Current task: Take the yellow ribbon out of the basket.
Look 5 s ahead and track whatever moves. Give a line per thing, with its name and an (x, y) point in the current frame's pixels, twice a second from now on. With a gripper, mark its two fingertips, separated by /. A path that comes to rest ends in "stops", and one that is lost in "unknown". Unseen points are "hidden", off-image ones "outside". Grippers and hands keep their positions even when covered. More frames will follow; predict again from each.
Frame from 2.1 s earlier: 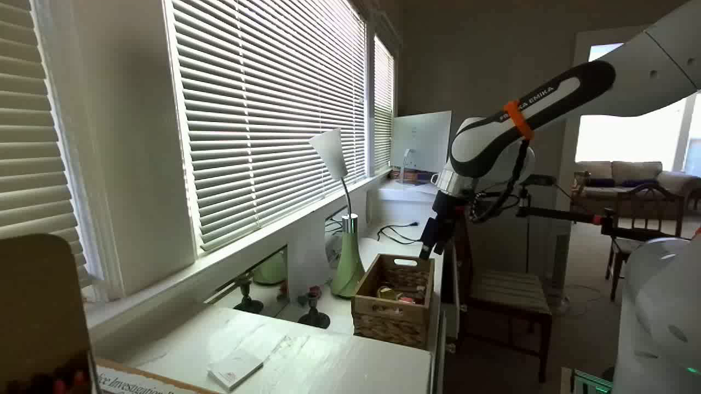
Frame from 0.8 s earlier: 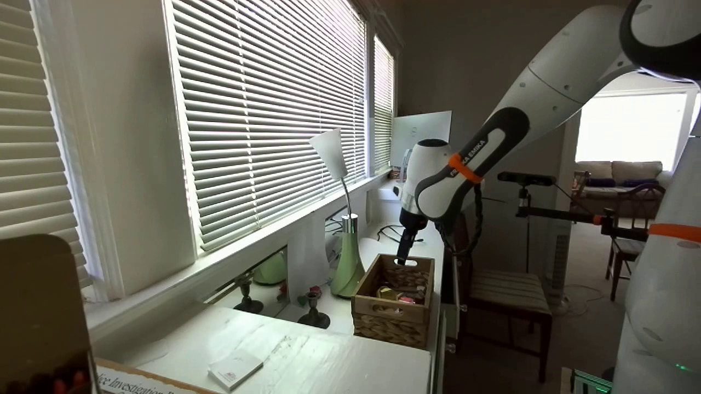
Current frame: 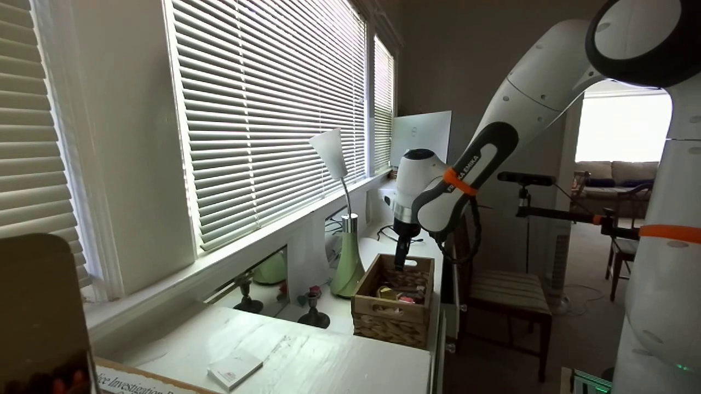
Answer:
gripper: (404, 250)/(399, 270) (396, 260)/(393, 282) (392, 270)/(392, 294) (390, 271)/(391, 293) (387, 281)/(387, 289) (382, 282)/(383, 292) (381, 287)/(382, 296) (384, 293)/(385, 299) (386, 291)/(387, 300) (387, 294)/(387, 294) (389, 290)/(389, 291)

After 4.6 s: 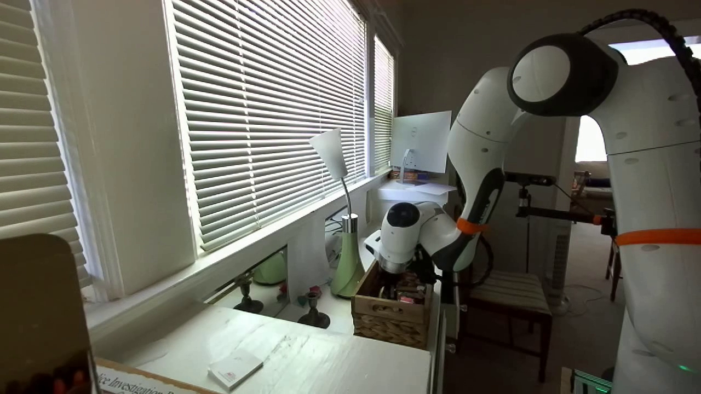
yellow ribbon: (387, 293) (390, 293) (395, 289) (401, 279) (411, 264) (429, 241) (442, 224) (442, 226) (442, 227) (448, 222) (453, 218)
gripper: (387, 293)/(387, 293) (392, 290)/(392, 290) (401, 273)/(401, 273) (406, 237)/(405, 237) (420, 200)/(420, 200) (444, 165)/(444, 165) (456, 155)/(455, 156) (455, 158)/(455, 158) (477, 132)/(477, 132) (473, 128)/(472, 129) (472, 127)/(472, 127)

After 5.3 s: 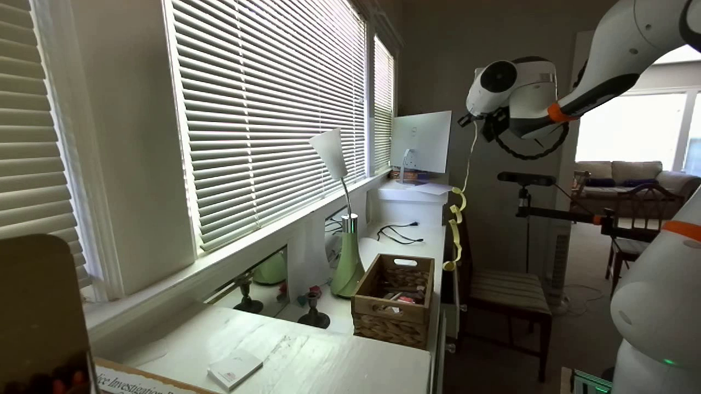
yellow ribbon: (457, 214) (459, 214) (432, 209) (416, 213) (412, 219) (409, 225) (403, 232) (394, 246) (393, 254) (395, 258) (399, 259)
gripper: (471, 118)/(471, 118) (454, 121)/(453, 121) (433, 128)/(432, 128) (416, 134)/(416, 134) (404, 145)/(404, 146) (401, 154)/(401, 155) (385, 162)/(385, 162) (381, 192)/(381, 192) (382, 211)/(382, 211) (385, 222)/(385, 222) (392, 226)/(390, 227)

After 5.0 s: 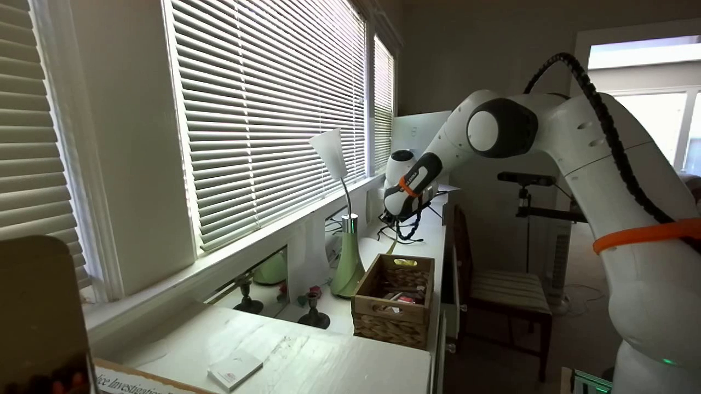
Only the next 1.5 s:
gripper: (392, 226)/(390, 227) (401, 211)/(391, 218) (406, 199)/(390, 207) (416, 200)/(399, 203)

